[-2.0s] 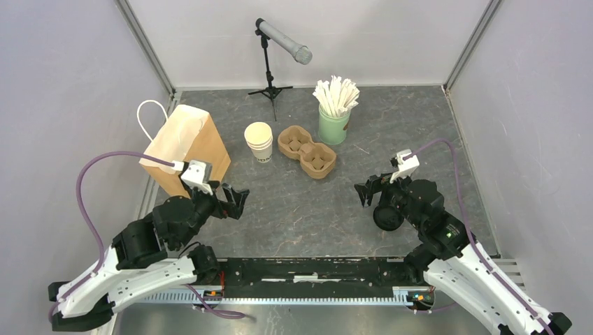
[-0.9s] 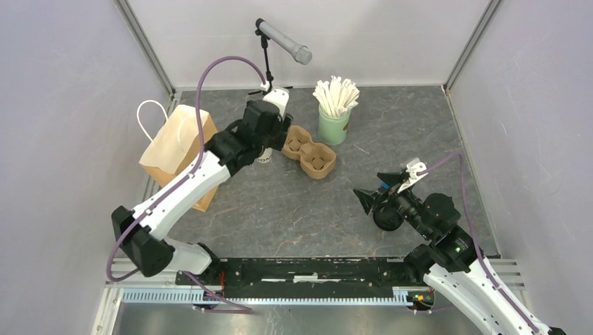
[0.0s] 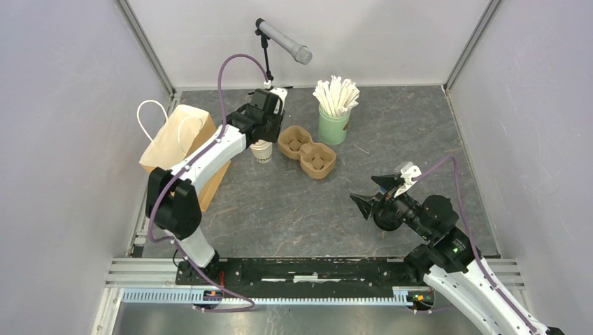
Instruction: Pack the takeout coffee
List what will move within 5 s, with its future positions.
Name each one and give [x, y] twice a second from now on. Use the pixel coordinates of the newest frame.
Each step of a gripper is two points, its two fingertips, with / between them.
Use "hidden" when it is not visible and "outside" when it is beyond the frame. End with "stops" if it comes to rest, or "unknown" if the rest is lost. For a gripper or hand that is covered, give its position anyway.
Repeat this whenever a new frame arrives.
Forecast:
single white paper cup: [259, 140] [259, 140] [259, 142] [259, 152] [264, 162] [269, 168] [270, 168] [267, 164] [258, 161] [246, 176] [266, 199]
stack of white paper cups: [260, 145] [260, 145] [261, 147] [262, 158] [268, 168] [275, 174] [276, 175] [278, 178] [287, 179] [303, 165] [325, 158]
robot's left gripper: [267, 132]/[275, 135] [268, 135]/[273, 136] [270, 136]/[270, 136] [266, 142]/[266, 142] [267, 155]/[267, 155] [273, 162]/[273, 162] [273, 165]/[273, 165] [266, 155]/[266, 155] [251, 145]/[251, 145] [243, 172]/[243, 172] [272, 190]/[272, 190]
robot's right gripper: [350, 194]/[369, 178] [350, 194]/[370, 178] [349, 196]/[368, 180] [334, 188]/[353, 172] [285, 187]/[300, 163] [273, 186]/[286, 162] [274, 188]/[284, 165] [278, 193]/[287, 171] [280, 193]/[290, 172] [296, 175]/[313, 158] [317, 169]/[337, 154]

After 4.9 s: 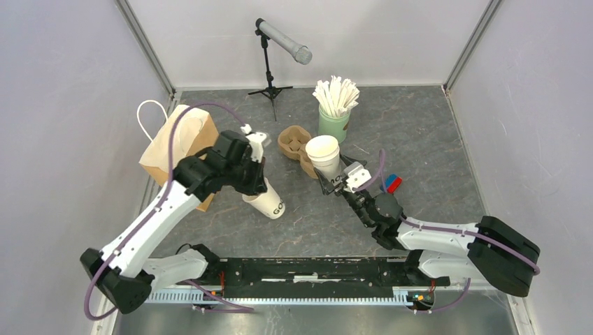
single white paper cup: [264, 199] [275, 201] [287, 203] [296, 206] stops
stack of white paper cups: [324, 157] [331, 163] [333, 170] [324, 182] [318, 189] [317, 188] [287, 163] [255, 137] [254, 140] [257, 143] [259, 145]
robot's left gripper: [266, 189]/[266, 189] [280, 191]/[280, 191] [284, 188]/[295, 191] [297, 162]/[310, 172] [312, 176]/[320, 185] [315, 185]/[318, 188] [301, 169]/[301, 169] [265, 135]/[266, 135] [265, 137]/[266, 138] [262, 139]/[271, 142] [261, 126]/[285, 134]
robot's right gripper: [315, 167]/[335, 153] [324, 172]/[344, 158] [326, 178]/[346, 163] [313, 195]/[328, 175] [307, 199]/[319, 177] [304, 196]/[317, 174] [308, 195]/[326, 171] [317, 202]/[334, 178] [321, 201]/[339, 177] [324, 200]/[343, 178] [343, 193]/[368, 191]

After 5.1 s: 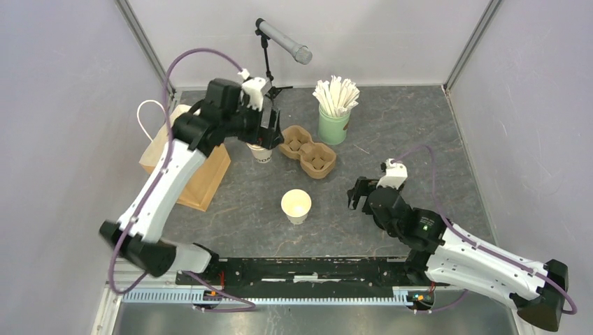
black cup lid: hidden hidden hidden hidden hidden hidden [361, 196] [343, 202] [317, 212] [312, 213] [310, 215]
robot's left gripper: [260, 132]/[283, 140] [258, 199]/[276, 205] [258, 195]/[275, 201] [258, 194]/[275, 201] [258, 195]/[276, 202] [254, 195]/[273, 200] [256, 193]/[274, 199] [267, 164]/[283, 181] [294, 193]/[291, 224] [308, 207]/[302, 234] [309, 212]/[307, 224]
robot's right gripper: [349, 191]/[374, 192] [371, 203]/[386, 202] [373, 207]/[378, 207] [373, 211]/[377, 210] [375, 213]/[375, 213] [378, 212]/[378, 212] [371, 198]/[371, 198] [330, 207]/[330, 207] [315, 219]/[315, 219] stops

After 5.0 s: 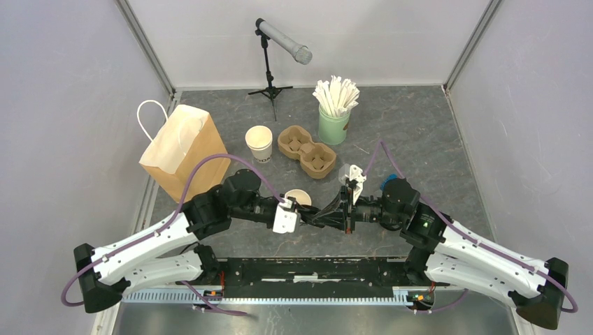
black cup lid: [310, 216] [309, 217] [310, 197] [312, 191] [314, 195] [314, 196] [316, 194] [313, 187] [311, 187] [306, 193] [301, 197]
robot's left gripper: [309, 212]/[308, 223] [308, 217]/[307, 221] [309, 204]/[310, 205] [310, 197]/[310, 197] [311, 198]/[311, 198] [311, 201]/[311, 201] [307, 196]/[309, 203] [282, 184]/[301, 194] [269, 188]/[291, 195] [266, 194]/[284, 193] [270, 197]/[287, 197]
robot's right gripper: [312, 219]/[312, 219] [312, 215]/[312, 212] [321, 211]/[330, 191] [320, 204]/[331, 184] [323, 198]/[332, 180] [319, 198]/[325, 185] [325, 191]/[326, 189] [325, 185]/[327, 182] [323, 184]/[325, 182] [315, 189]/[318, 187] [311, 192]/[314, 190]

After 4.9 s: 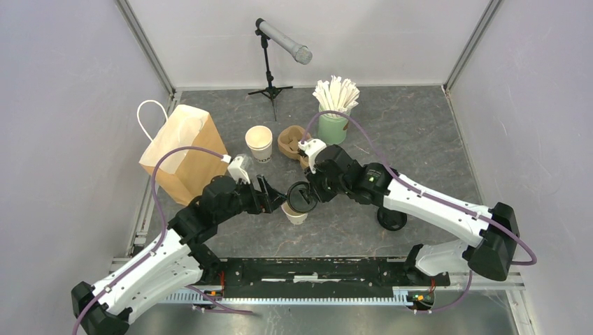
robot's right gripper: [311, 192]/[314, 190] [308, 194]/[311, 192] [305, 197]/[308, 195] [302, 195]/[305, 193] [302, 194]/[305, 191] [301, 191]/[303, 189] [298, 189]/[300, 187] [303, 193]/[313, 184] [299, 195]/[307, 187] stops

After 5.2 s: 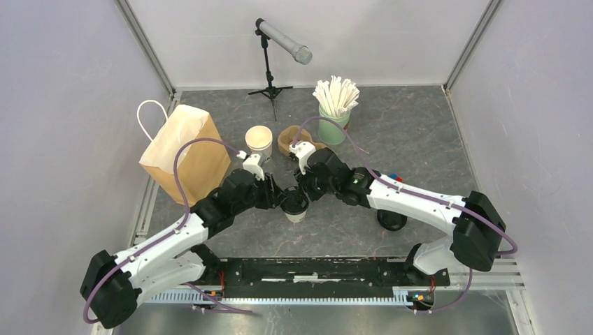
single white paper cup: [295, 205] [295, 206] [300, 207] [305, 208] stops
black cup lid: [295, 201] [295, 202] [300, 202] [305, 205] stops
robot's left gripper: [278, 193]/[286, 194] [283, 193]/[290, 194] [287, 199]/[292, 199] [287, 209]/[293, 208] [284, 208]/[293, 207] [286, 204]/[295, 204] [286, 203]/[295, 203] [289, 201]/[296, 201] [290, 203]/[295, 203] stops
robot's right gripper: [299, 191]/[303, 187] [300, 192]/[304, 189] [304, 193]/[308, 189] [309, 196]/[317, 187] [311, 195]/[317, 189] [303, 193]/[303, 193] [303, 199]/[304, 199] stops

